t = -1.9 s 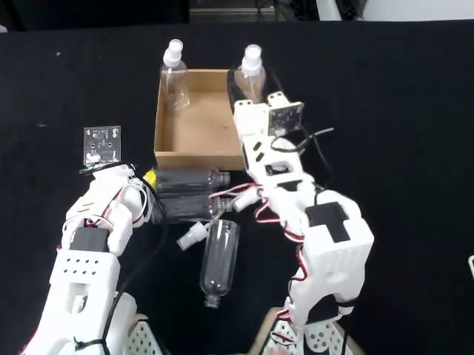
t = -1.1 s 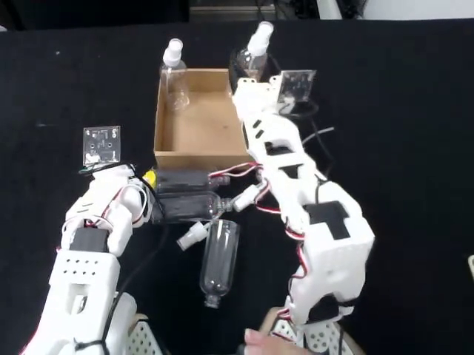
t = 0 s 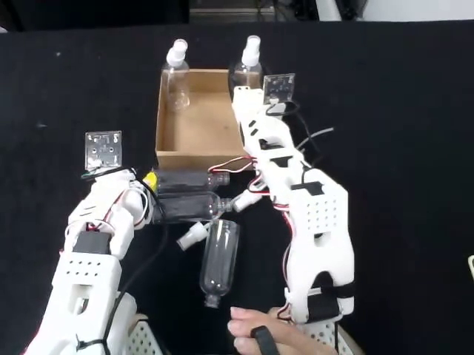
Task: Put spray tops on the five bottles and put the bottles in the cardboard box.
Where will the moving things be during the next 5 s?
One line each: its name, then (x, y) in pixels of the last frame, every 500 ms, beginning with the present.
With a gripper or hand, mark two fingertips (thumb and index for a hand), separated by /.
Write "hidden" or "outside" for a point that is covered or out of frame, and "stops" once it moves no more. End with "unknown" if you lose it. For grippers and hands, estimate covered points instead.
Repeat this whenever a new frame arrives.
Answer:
clear plastic bottle: (246, 87) (245, 87) (248, 87) (248, 87) (248, 87) (248, 87) (247, 88) (245, 90) (242, 95) (239, 106) (238, 110)
white spray top with tube: (250, 58) (248, 58) (254, 57) (254, 57) (254, 57) (254, 57) (258, 57) (256, 56) (242, 57) (235, 61) (233, 63)
right gripper: (231, 68)/(264, 66) (230, 68)/(262, 66) (234, 66)/(268, 64) (234, 65)/(269, 63) (234, 65)/(270, 62) (234, 65)/(270, 62) (235, 64)/(276, 62) (236, 62)/(278, 61) (239, 58)/(265, 57) (248, 49)/(262, 48) (260, 54)/(268, 52)
human hand: (236, 344)/(230, 311) (236, 340)/(228, 311) (235, 339)/(226, 310) (235, 339)/(226, 310) (235, 339)/(228, 309) (235, 339)/(226, 310) (236, 337)/(226, 308) (238, 339)/(229, 307) (249, 341)/(245, 306) (272, 339)/(270, 314) outside

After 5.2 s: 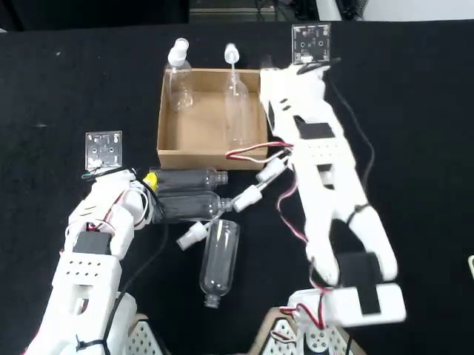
cardboard box: (213, 119) (213, 119) (213, 119) (213, 119) (213, 119) (233, 119) (241, 118) stops
clear bottle with spray top: (179, 77) (179, 77) (179, 77) (179, 77) (179, 77) (194, 79) (203, 80) stops
clear plastic bottle: (238, 110) (238, 110) (238, 110) (238, 110) (238, 110) (255, 107) (261, 108) stops
white spray top with tube: (233, 63) (233, 63) (233, 63) (233, 63) (233, 63) (242, 61) (250, 61) stops
white spray top with tube: (284, 159) (284, 159) (284, 159) (284, 159) (284, 159) (302, 160) (310, 160) stops
right gripper: (265, 59)/(273, 58) (254, 98)/(263, 97) (250, 111)/(259, 109) (277, 115)/(287, 115) (270, 121)/(281, 121) (281, 118)/(293, 118) (291, 118)/(304, 118) (296, 101)/(310, 101) (281, 96)/(300, 95) (263, 100)/(290, 97) (251, 107)/(286, 103)

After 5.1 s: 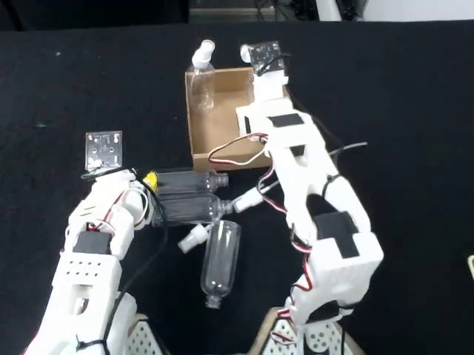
clear plastic bottle: (262, 109) (260, 107) (259, 105) (264, 93) (290, 78) (336, 99) (354, 164) (355, 193) stops
white spray top with tube: (252, 61) (243, 59) (235, 57) (247, 55) (259, 54) stops
right gripper: (249, 108)/(284, 104) (246, 109)/(280, 105) (243, 110)/(276, 106) (249, 102)/(280, 98) (276, 91)/(307, 88) (322, 109)/(353, 112) (341, 160)/(374, 165) (347, 154)/(381, 158) (339, 111)/(370, 113) (305, 93)/(332, 91) (270, 75)/(294, 69)

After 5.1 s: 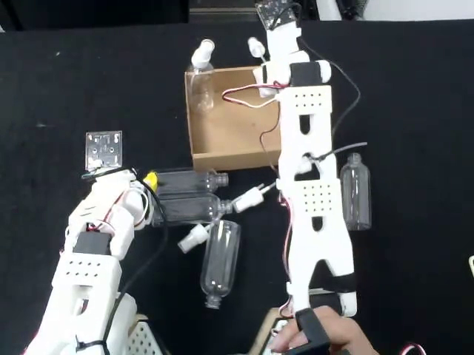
white spray top with tube: (260, 54) (260, 54) (260, 54) (260, 54) (258, 55) (258, 55) (271, 55) (327, 70) (356, 80) (374, 89) (371, 116)
right gripper: (263, 71)/(286, 64) (263, 67)/(286, 62) (263, 68)/(281, 63) (264, 69)/(274, 65) (264, 69)/(270, 67) (266, 69)/(272, 67) (287, 68)/(294, 67) (342, 73)/(348, 74) (370, 79)/(377, 81) (387, 87)/(395, 89) (384, 112)/(391, 115)
human hand: (290, 348)/(273, 347) (284, 347)/(267, 344) (285, 342)/(269, 336) (287, 341)/(273, 334) (289, 338)/(273, 328) (302, 348)/(302, 326) (369, 352)/(364, 334) outside outside outside outside

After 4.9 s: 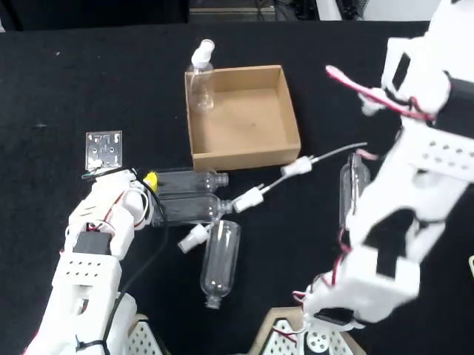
white spray top with tube: (382, 103) (327, 169) (265, 187) (268, 200) (297, 218) (304, 226) (302, 226) (299, 225) hidden (382, 183) (418, 183)
right gripper: (396, 99)/(404, 102) (333, 161)/(341, 165) (274, 179)/(280, 183) (278, 193)/(285, 199) (317, 205)/(330, 212) (313, 218)/(331, 214) (294, 227)/(308, 214) (296, 219)/(304, 210) (310, 186)/(321, 181) (381, 164)/(393, 168) (419, 167)/(430, 174)

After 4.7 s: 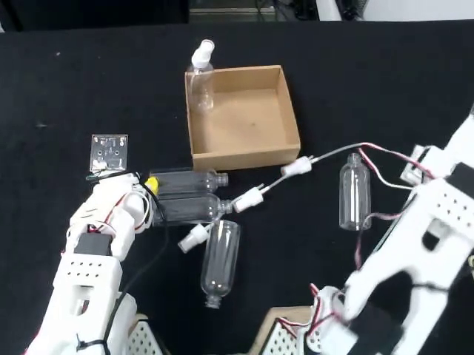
white spray top with tube: (419, 185) (418, 181) (407, 192) (401, 197) (400, 197) (406, 194) (415, 189) hidden (376, 124) (376, 126) (383, 127)
left gripper: (143, 183)/(153, 182) (143, 183)/(153, 182) (143, 183)/(153, 182) (143, 183)/(153, 182) (143, 183)/(153, 182) (143, 183)/(153, 182) (143, 183)/(153, 182) (148, 198)/(157, 199) (159, 236)/(167, 243) (207, 254)/(215, 263) (173, 233)/(177, 244)
right gripper: (421, 167)/(432, 174) (418, 167)/(430, 175) (403, 186)/(415, 194) (396, 192)/(409, 200) (396, 192)/(409, 200) (401, 189)/(413, 197) (409, 184)/(421, 192) (410, 143)/(421, 149) (373, 102)/(387, 105) (373, 104)/(387, 106) (380, 105)/(394, 108)

